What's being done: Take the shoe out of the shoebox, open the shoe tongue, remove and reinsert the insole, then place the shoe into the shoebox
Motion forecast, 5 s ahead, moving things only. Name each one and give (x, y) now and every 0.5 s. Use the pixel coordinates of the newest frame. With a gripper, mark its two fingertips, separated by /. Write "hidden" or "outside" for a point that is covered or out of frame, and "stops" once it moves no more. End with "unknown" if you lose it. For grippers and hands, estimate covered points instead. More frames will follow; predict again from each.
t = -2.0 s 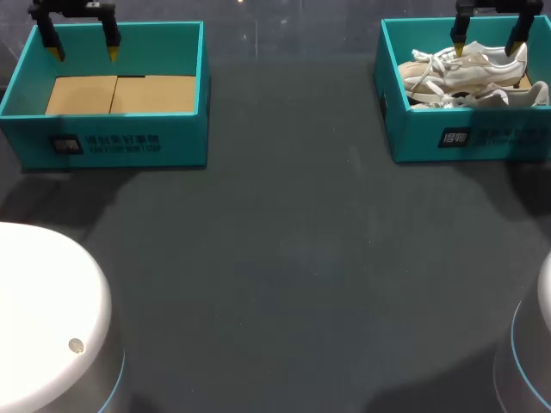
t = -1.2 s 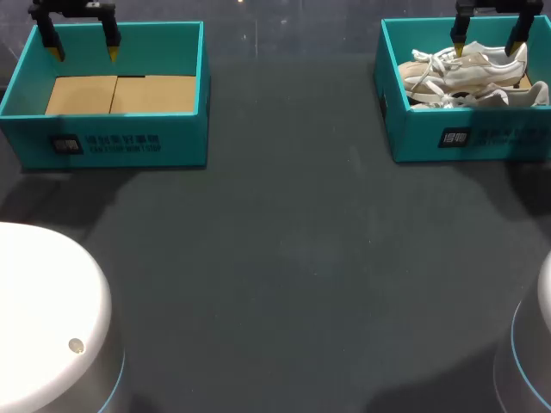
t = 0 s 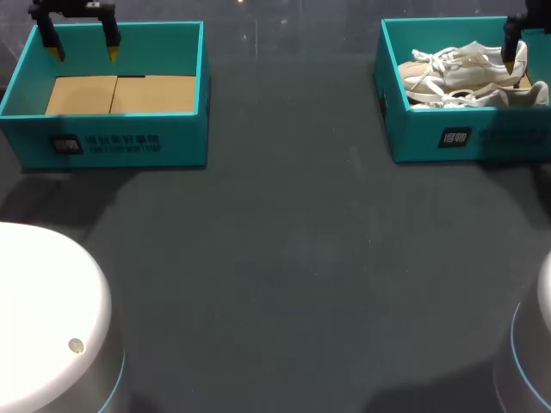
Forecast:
robot's right gripper: (510, 73)/outside (514, 77)/outside (520, 91)/outside (521, 102)/outside (518, 110)/outside (520, 113)/outside (520, 111)/outside (523, 112)/outside (531, 112)/(548, 109) (535, 111)/(545, 109) (541, 102)/(549, 101)

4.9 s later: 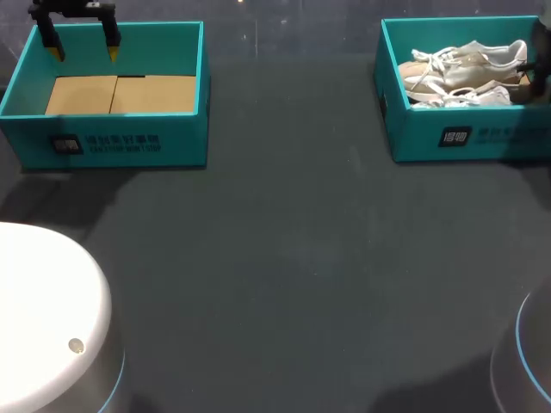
white sneaker: (482, 105) (486, 94) (490, 83) (498, 64) (503, 57) (503, 46) (477, 69) (445, 102) (413, 134) (405, 143) (358, 190)
robot's right gripper: (538, 104)/(548, 103) (549, 89)/outside outside outside outside outside outside (541, 65)/(549, 64) (503, 107)/(510, 107) (502, 112)/(509, 112) (442, 170)/(449, 170)

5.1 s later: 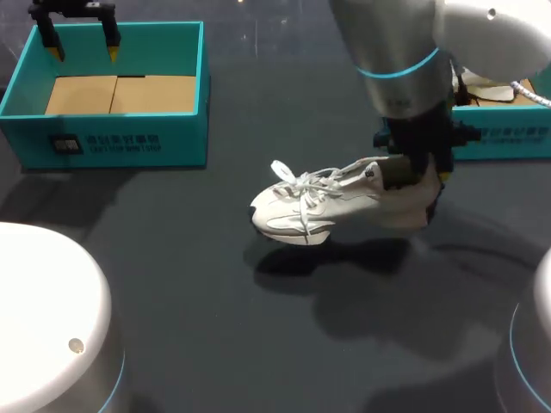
white sneaker: (347, 201) (319, 234) (319, 237) (313, 260) stops
robot's right gripper: (432, 179)/(439, 179) (400, 216)/(406, 215) (398, 218)/(404, 218) (391, 244)/(398, 245) (391, 248)/(397, 248) (374, 246)/(401, 248) (362, 230)/(413, 226) (381, 232)/(429, 218) (416, 247)/(450, 223) (446, 263)/(450, 234) (474, 273)/(461, 239)

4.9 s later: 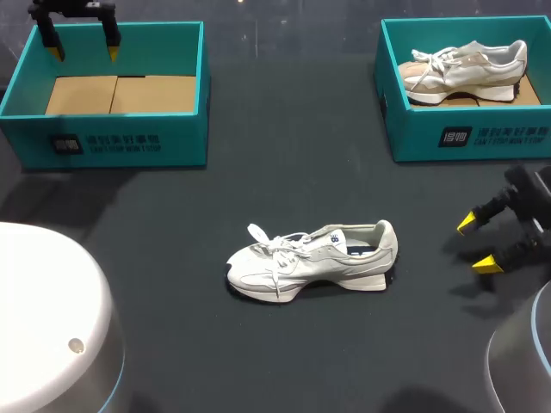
robot's right gripper: (474, 270)/(461, 237) (475, 274)/(464, 239) (468, 281)/(457, 242) (458, 279)/(449, 241) (438, 282)/(433, 245) (416, 279)/(414, 242) (398, 278)/(397, 241) (386, 278)/(383, 241) (379, 278)/(376, 243) (373, 278)/(369, 241) (367, 280)/(362, 243)

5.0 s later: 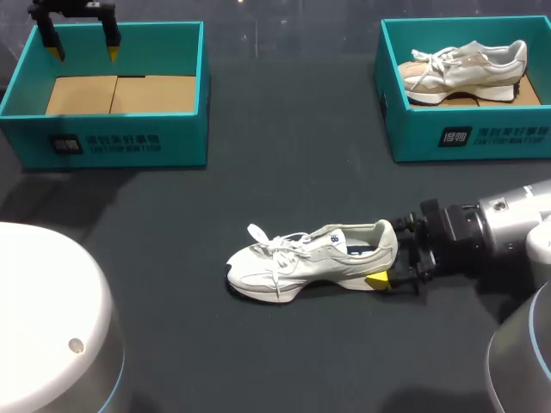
robot's left gripper: (66, 59)/(112, 58) (66, 59)/(112, 58) (66, 59)/(112, 58) (66, 59)/(112, 58) (66, 59)/(112, 58) (89, 71)/(136, 71) (123, 100)/(174, 98) (127, 106)/(179, 106) (153, 154)/(207, 150) (202, 185)/(258, 184) (219, 183)/(274, 182)

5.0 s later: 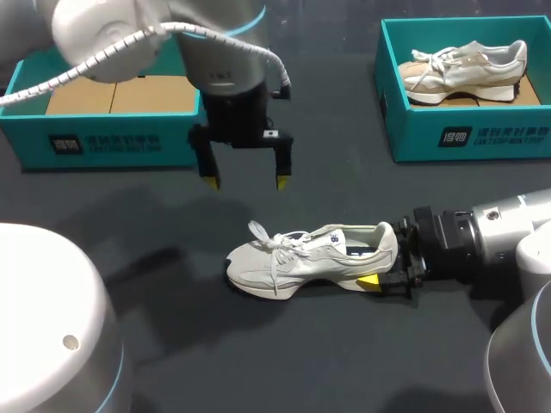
robot's left gripper: (222, 185)/(277, 184) (273, 196)/(326, 194) (291, 212)/(343, 212) (300, 217)/(350, 218) (303, 222)/(353, 226) (309, 230)/(357, 235) (310, 234)/(354, 241) (305, 240)/(340, 251) (309, 238)/(327, 243) (301, 235)/(302, 236) (255, 243)/(257, 244)

